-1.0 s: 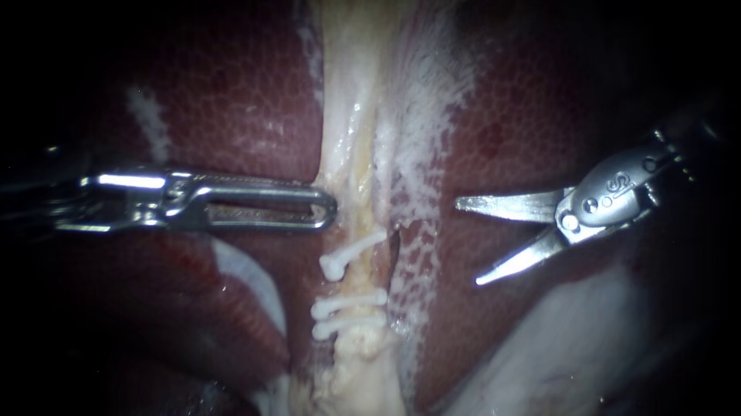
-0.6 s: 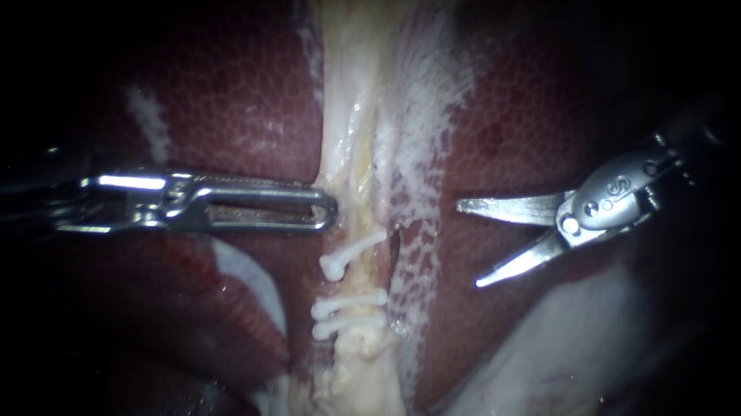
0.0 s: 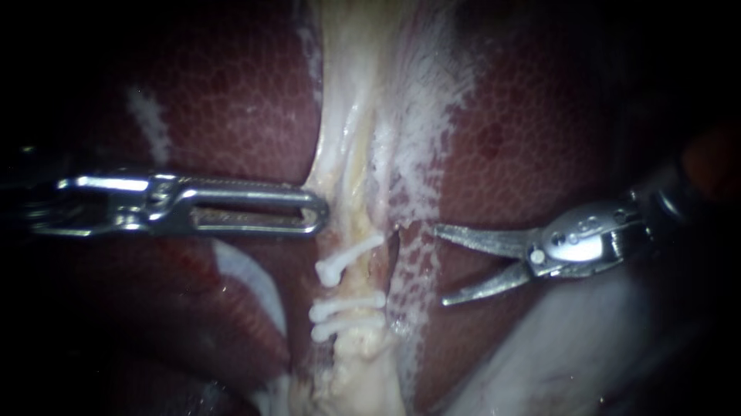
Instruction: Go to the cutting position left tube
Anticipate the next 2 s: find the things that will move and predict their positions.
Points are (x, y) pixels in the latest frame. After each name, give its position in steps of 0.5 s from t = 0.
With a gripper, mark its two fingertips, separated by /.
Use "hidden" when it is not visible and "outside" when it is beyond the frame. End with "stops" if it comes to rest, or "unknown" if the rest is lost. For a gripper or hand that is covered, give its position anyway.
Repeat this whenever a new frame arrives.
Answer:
pale duct with three white clips: (351, 239) (333, 243) (321, 246) stops
left gripper: (329, 215)/(323, 208) (302, 206)/(296, 203) (286, 205)/(280, 205) stops
right gripper: (433, 230)/(442, 303) (390, 263)/(389, 330) (347, 268)/(358, 330) (334, 269)/(322, 327) (325, 272)/(305, 325)

